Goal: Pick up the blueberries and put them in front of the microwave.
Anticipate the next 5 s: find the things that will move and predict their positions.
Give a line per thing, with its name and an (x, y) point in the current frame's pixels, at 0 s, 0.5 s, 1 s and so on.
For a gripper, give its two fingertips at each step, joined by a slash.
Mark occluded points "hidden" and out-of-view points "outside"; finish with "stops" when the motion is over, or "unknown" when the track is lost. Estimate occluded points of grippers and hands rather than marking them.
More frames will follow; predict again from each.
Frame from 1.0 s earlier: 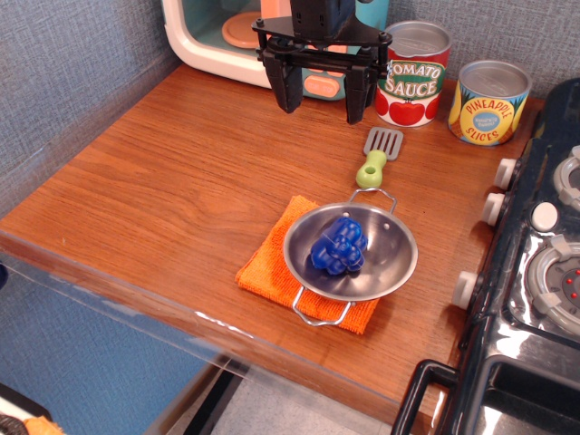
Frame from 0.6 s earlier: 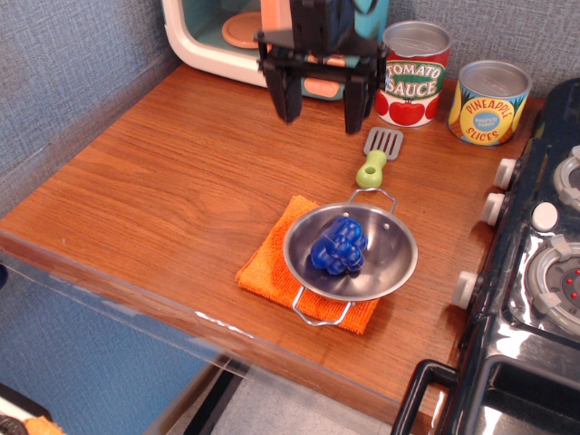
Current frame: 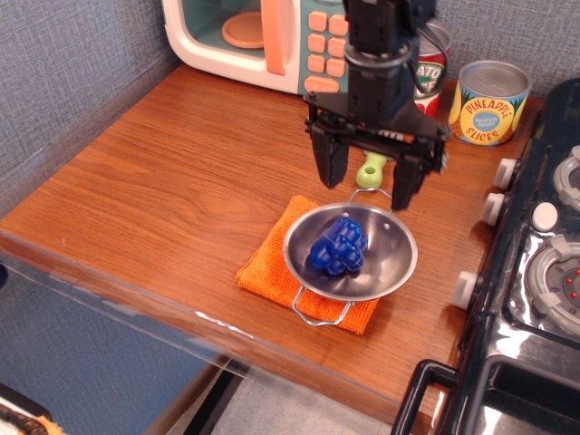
blue toy blueberries: (340, 247) (344, 248) (364, 255) (376, 258) (376, 259) (381, 202) (330, 117) (291, 106) (304, 119) (299, 130) (293, 139)
silver two-handled pan: (350, 252) (351, 253) (356, 256) (366, 258) (365, 256) (358, 254) stops
black robot gripper: (332, 187)/(399, 208) (309, 230)/(377, 260) (328, 260)/(397, 289) (334, 267)/(403, 297) (339, 266)/(401, 294) (344, 208)/(409, 231) (295, 130)/(356, 144) (259, 124)/(316, 129) (275, 134)/(326, 137) (270, 143)/(323, 147) (270, 135)/(332, 141)

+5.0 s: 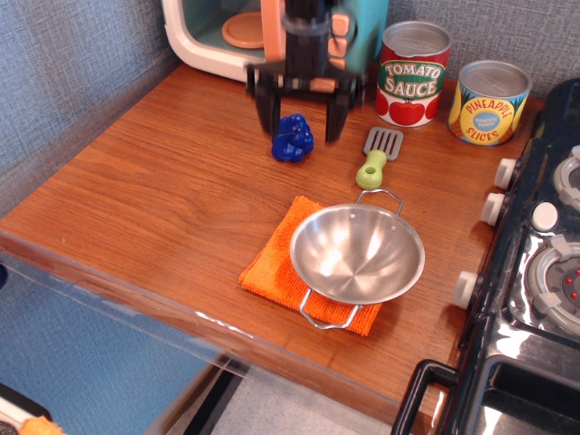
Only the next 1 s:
black robot gripper: (270, 135)/(332, 141) (269, 105)/(330, 113) (269, 104)/(327, 119)

